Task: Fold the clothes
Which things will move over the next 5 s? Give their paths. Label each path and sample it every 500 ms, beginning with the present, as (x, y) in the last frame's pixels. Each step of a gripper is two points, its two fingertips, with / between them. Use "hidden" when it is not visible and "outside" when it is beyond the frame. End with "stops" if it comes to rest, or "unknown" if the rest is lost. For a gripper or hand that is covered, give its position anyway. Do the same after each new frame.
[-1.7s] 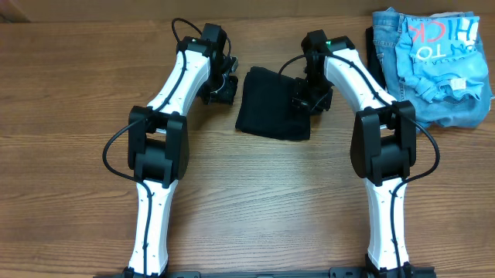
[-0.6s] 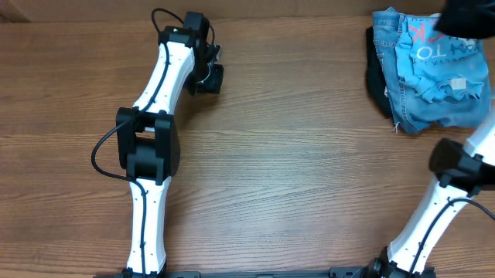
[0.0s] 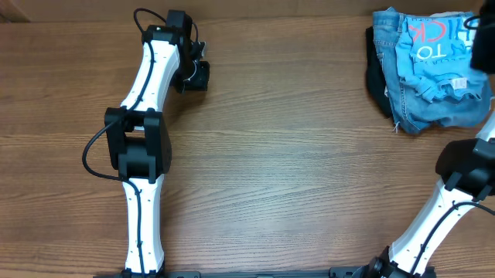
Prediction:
folded black garment: (490, 40) (458, 35) (432, 31) (436, 31) (439, 30) (446, 29) (455, 28) (464, 27) (446, 29) (438, 29) (433, 29)
robot's right gripper: outside (461, 15)/(463, 15) (409, 12)/(410, 11) outside (446, 8)/(448, 8) (405, 28)/(406, 28) outside (467, 22)/(469, 22) (390, 25)/(420, 24) outside (410, 57)/(410, 57)

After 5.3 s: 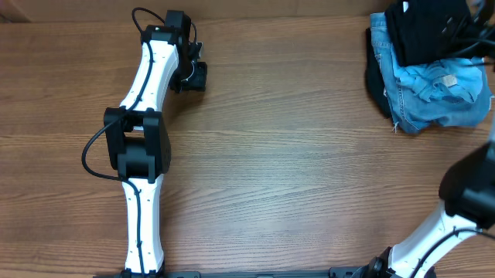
robot's left gripper: (188, 88)/(203, 88) (188, 88)/(203, 88) (189, 87)/(203, 87) (186, 70)/(201, 70) (83, 7)/(131, 0) stops
robot's right gripper: (429, 19)/(429, 19) (433, 36)/(433, 36) outside (401, 1)/(409, 2) outside outside outside (461, 77)/outside (365, 146)/(413, 134) (370, 149)/(416, 146) (363, 155)/(405, 154)

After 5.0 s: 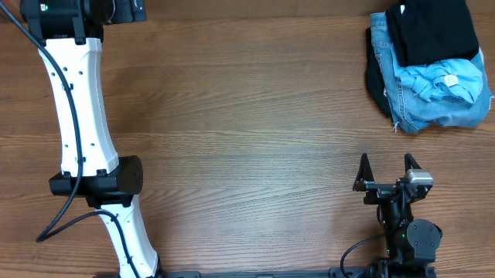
robot's left gripper: (82, 8)/(131, 1) (82, 8)/(131, 1) (80, 2)/outside outside outside (59, 139)/(99, 120) (87, 161)/(120, 148) (109, 165)/(146, 153) (120, 165)/(162, 161) stops

